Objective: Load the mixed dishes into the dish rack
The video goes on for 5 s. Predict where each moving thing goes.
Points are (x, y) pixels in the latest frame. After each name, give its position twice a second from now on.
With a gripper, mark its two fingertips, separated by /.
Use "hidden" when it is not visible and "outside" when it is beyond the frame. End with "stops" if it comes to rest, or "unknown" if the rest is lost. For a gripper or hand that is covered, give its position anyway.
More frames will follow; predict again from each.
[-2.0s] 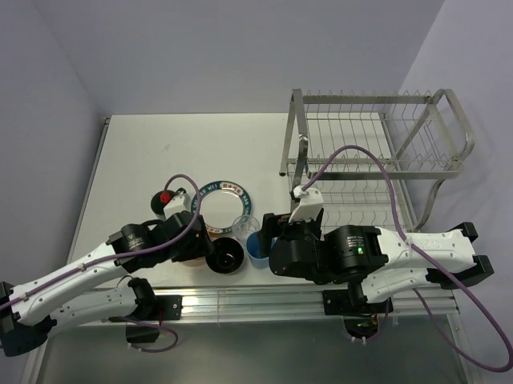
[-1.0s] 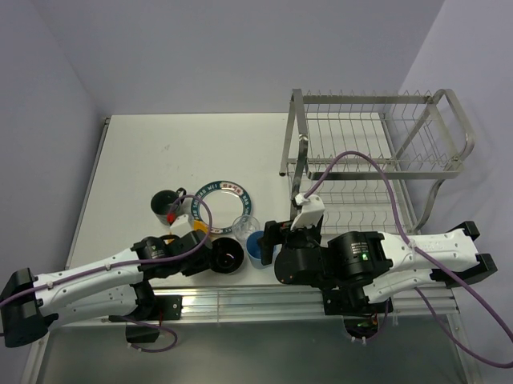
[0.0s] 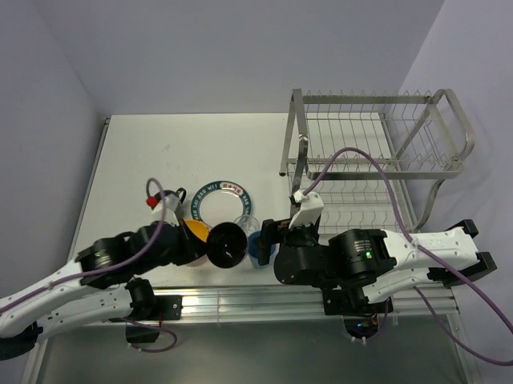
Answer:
robot's left gripper: (210, 246)/(210, 246) (211, 236)/(211, 236) (209, 237)/(209, 237) (203, 234)/(203, 234) (205, 233)/(205, 233) (206, 233)/(206, 233) (208, 232)/(208, 232) (209, 231)/(209, 231) (208, 230)/(208, 230) (209, 229)/(211, 230) (210, 229)/(214, 231)
robot's right gripper: (254, 238)/(285, 231) (244, 239)/(263, 225) (222, 252)/(245, 233) (221, 257)/(244, 238) (222, 259)/(241, 240) (226, 258)/(243, 240) (220, 259)/(238, 241) (224, 254)/(240, 238) stops

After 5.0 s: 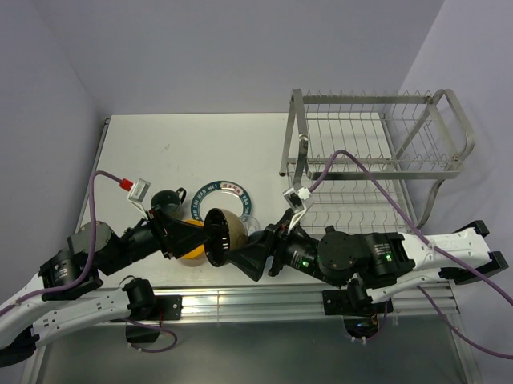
tan bowl with black interior: (226, 238) (227, 236) (228, 235) (223, 234) (217, 234) (217, 234) (219, 233) (224, 238) (240, 212) (301, 139) (375, 110)
robot's left gripper: (210, 229)/(214, 231) (211, 228)/(214, 230) (213, 228)/(213, 228) (207, 227)/(207, 227) (202, 227)/(202, 227) (201, 227)/(201, 227) (203, 226)/(204, 227) (195, 223)/(201, 226) (188, 220)/(196, 221) (203, 220)/(214, 221) (213, 222)/(224, 224)
robot's right gripper: (224, 251)/(242, 238) (228, 250)/(244, 237) (227, 250)/(243, 236) (219, 249)/(237, 235) (213, 249)/(232, 236) (212, 250)/(235, 235) (218, 247)/(238, 234) (220, 247)/(240, 234) (234, 222)/(257, 208) (284, 152)/(318, 144) (376, 120)/(413, 128)

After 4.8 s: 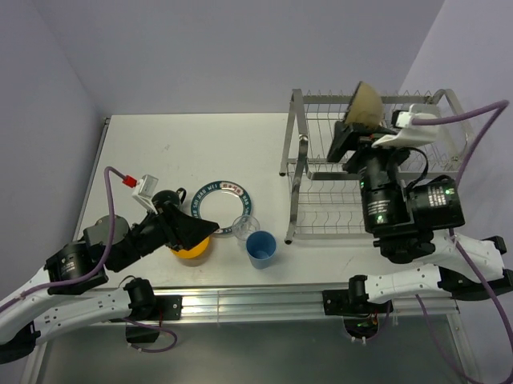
tan bowl with black interior: (363, 110) (389, 110) (396, 111) (398, 114) (413, 121) (420, 125) stops
robot's left gripper: (207, 221)/(218, 223) (225, 221)/(239, 222) (255, 201)/(271, 200) (259, 186)/(274, 182) (261, 184)/(275, 179) (254, 184)/(268, 178) (245, 183)/(258, 176) (243, 185)/(256, 178) (244, 185)/(257, 178) (232, 204)/(247, 197) (225, 226)/(240, 220)
robot's right gripper: (337, 121)/(374, 124) (380, 124)/(417, 133) (375, 113)/(406, 117) (374, 119)/(402, 119) (390, 127)/(417, 125) (398, 133)/(426, 130) (398, 131)/(426, 129) (398, 130)/(425, 128) (389, 130)/(423, 127) (372, 105)/(415, 108) (324, 134)/(362, 133)

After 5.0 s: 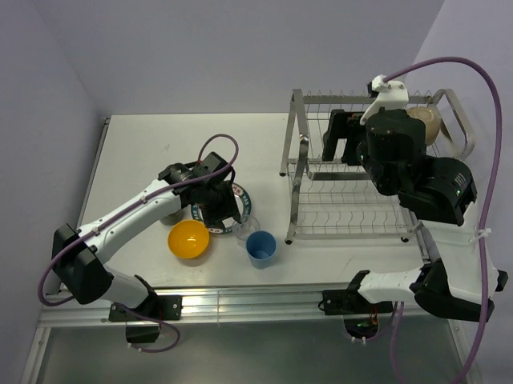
blue plastic cup: (261, 249) (261, 249) (261, 249) (261, 249) hidden hidden hidden hidden (260, 223) (276, 206) (282, 196)
robot's left gripper: (225, 226)/(240, 220) (223, 227)/(238, 221) (219, 218)/(233, 211) (212, 201)/(225, 193) (201, 200)/(214, 190) (195, 203)/(208, 193) (196, 204)/(209, 194) (201, 193)/(217, 182) (215, 172)/(223, 174) (233, 186)/(230, 194) (243, 189)/(240, 199)
robot's right gripper: (324, 134)/(362, 133) (316, 163)/(348, 160) (299, 191)/(324, 184) (267, 253)/(289, 237) (248, 267)/(262, 252) (247, 262)/(257, 252) (250, 263)/(255, 257) (255, 256)/(255, 256) (264, 226)/(264, 226) (299, 208)/(299, 208) (291, 192)/(291, 192)

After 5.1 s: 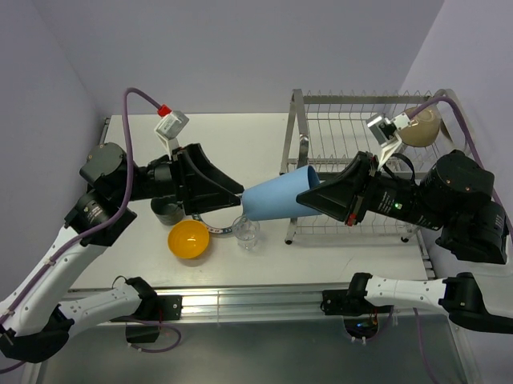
blue plastic cup: (282, 194) (280, 192) (272, 193) (273, 190) (279, 187) (276, 186) (281, 173) (266, 131) (255, 122) (262, 119) (254, 122)
robot's left gripper: (243, 189)/(240, 199) (243, 184)/(242, 195) (240, 175)/(244, 186) (247, 187)/(244, 199) (243, 187)/(236, 201) (244, 185)/(235, 199) (222, 156)/(218, 162) (208, 126)/(204, 125) (211, 117)/(206, 117) (217, 116)/(215, 117) (218, 111)/(213, 113)
robot's right gripper: (291, 192)/(291, 192) (291, 190)/(291, 190) (284, 191)/(284, 191) (293, 186)/(293, 186) (297, 183)/(297, 183) (293, 183)/(293, 183) (308, 170)/(308, 170) (288, 131)/(288, 131) (276, 122)/(276, 122) (284, 121)/(284, 121) (277, 120)/(277, 120)

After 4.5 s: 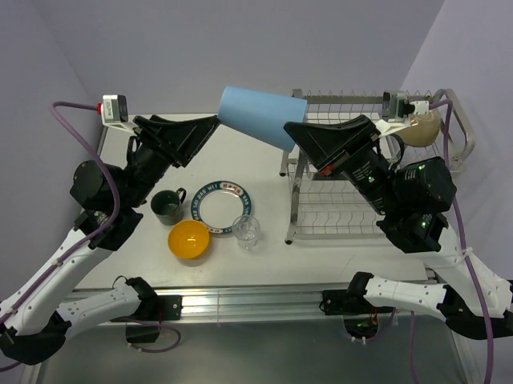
blue plastic cup: (263, 118) (253, 122) (244, 126) (242, 129) (240, 136) (234, 141) (258, 165) (282, 170) (300, 178) (309, 186) (310, 190)
robot's left gripper: (218, 117)/(216, 117) (217, 110)/(212, 113) (217, 107)/(209, 110) (217, 109)/(210, 112) (220, 116)/(214, 117) (205, 117)/(216, 115) (238, 148)/(253, 144) (268, 152)/(283, 150) (287, 158)/(301, 156) (295, 164)/(310, 165) (296, 171)/(311, 173)
robot's right gripper: (285, 120)/(285, 120) (276, 121)/(276, 121) (269, 127)/(269, 127) (266, 130)/(266, 130) (269, 133)/(267, 126) (329, 136)/(333, 129) (452, 150)/(445, 144) (389, 174)/(389, 174) (407, 180)/(407, 180) (421, 190)/(421, 190) (413, 191)/(413, 191)

